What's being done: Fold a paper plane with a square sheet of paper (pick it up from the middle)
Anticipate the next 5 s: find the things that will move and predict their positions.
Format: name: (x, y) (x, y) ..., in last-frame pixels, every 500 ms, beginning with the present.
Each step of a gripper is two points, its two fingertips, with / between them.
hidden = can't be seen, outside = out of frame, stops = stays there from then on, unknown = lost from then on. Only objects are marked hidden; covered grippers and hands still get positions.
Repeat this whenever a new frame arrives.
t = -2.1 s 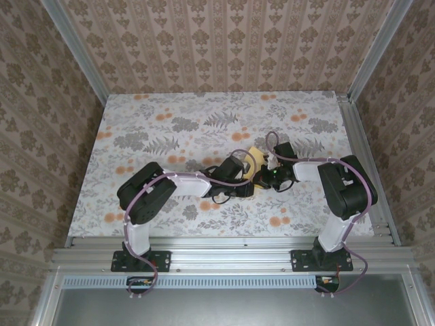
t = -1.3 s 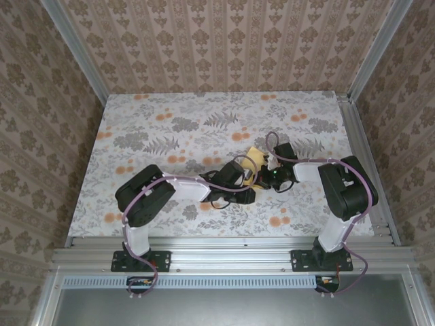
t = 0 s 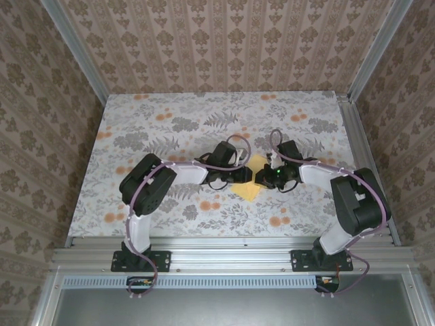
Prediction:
robot's left gripper: (248, 178)/(251, 178) (247, 179)/(251, 179) (246, 178)/(249, 178) (245, 175)/(249, 175) (244, 173)/(249, 173) (240, 164)/(249, 164) (229, 179)/(240, 178) (231, 177)/(240, 174) (236, 174)/(244, 170) (240, 176)/(248, 171) (244, 175)/(251, 169)
robot's right gripper: (253, 183)/(255, 184) (251, 191)/(252, 191) (252, 193)/(253, 194) (255, 196)/(256, 196) (256, 189)/(260, 191) (253, 180)/(258, 184) (251, 178)/(252, 179) (248, 175)/(248, 175) (250, 174)/(250, 174) (251, 172)/(252, 172) (252, 169)/(252, 169)

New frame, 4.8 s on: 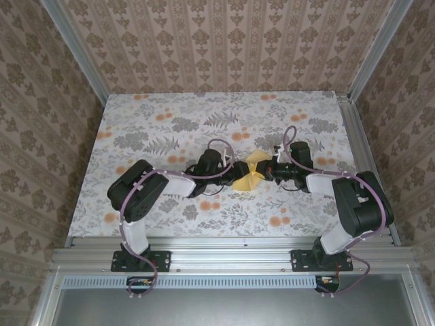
yellow paper sheet: (251, 171) (253, 169) (254, 168) (255, 168) (256, 166) (257, 164) (258, 161) (257, 161) (266, 156) (279, 151) (267, 160)
robot's left gripper: (242, 176)/(250, 171) (247, 171)/(254, 166) (249, 172)/(256, 167) (252, 172)/(256, 170) (253, 171)/(254, 170) (254, 167)/(254, 167) (255, 165)/(256, 164) (253, 168)/(256, 165) (235, 163)/(244, 158) (201, 154)/(215, 149) (186, 165)/(200, 158)
robot's right gripper: (251, 170)/(252, 170) (254, 170)/(254, 170) (257, 170)/(257, 171) (258, 168)/(258, 169) (259, 169)/(260, 172) (261, 168)/(263, 178) (258, 167)/(259, 172) (258, 169)/(258, 170) (268, 165)/(268, 165) (278, 167)/(279, 167) (247, 183)/(253, 180)

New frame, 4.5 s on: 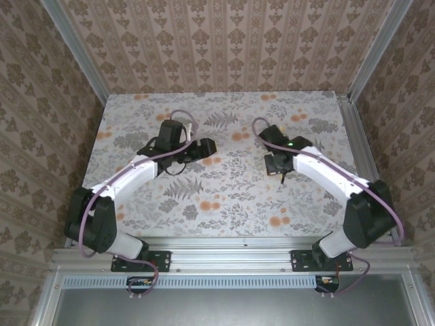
yellow paper sheet: (279, 151) (267, 160) (255, 168) (245, 175) (246, 176) (246, 177) (246, 177) (246, 176) (244, 176) stops
robot's left gripper: (202, 154)/(215, 149) (186, 165)/(200, 158) (195, 177)/(208, 172) (233, 173)/(242, 173) (235, 182)/(239, 182) stops
robot's right gripper: (278, 167)/(279, 167) (248, 182)/(254, 180) (237, 186)/(245, 186) (262, 179)/(270, 182) (257, 183)/(265, 186) (255, 185)/(262, 188) (254, 183)/(262, 186) (250, 182)/(257, 185) (253, 180)/(257, 182) (253, 182)/(253, 182) (246, 180)/(246, 180)

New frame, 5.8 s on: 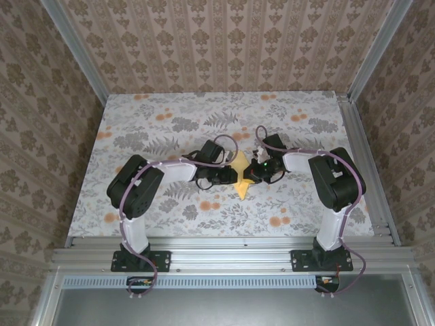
robot's left gripper: (233, 181)/(236, 181) (228, 171)/(232, 171) (230, 174)/(233, 174) (230, 174)/(234, 174) (230, 175)/(234, 174) (230, 175)/(234, 174) (231, 175)/(234, 174) (231, 175)/(235, 174) (230, 173)/(234, 173) (232, 166)/(235, 165) (239, 175)/(241, 175)

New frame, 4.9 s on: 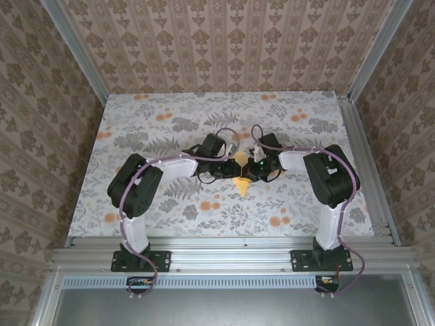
robot's right gripper: (239, 179)/(240, 179) (240, 179)/(240, 179) (240, 179)/(240, 179) (240, 179)/(240, 179) (240, 179)/(240, 179) (240, 179)/(240, 179) (240, 179)/(240, 179) (242, 178)/(243, 179) (246, 174)/(246, 175) (251, 174)/(251, 174) (256, 171)/(256, 171)

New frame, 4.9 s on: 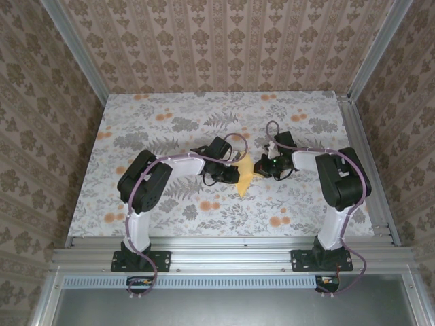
robot's right gripper: (253, 172)/(254, 173) (248, 176)/(248, 176) (244, 185)/(244, 185) (246, 192)/(247, 192) (239, 188)/(239, 188) (238, 196)/(238, 196) (240, 199)/(241, 199) (251, 192)/(251, 192) (253, 174)/(256, 177) stops

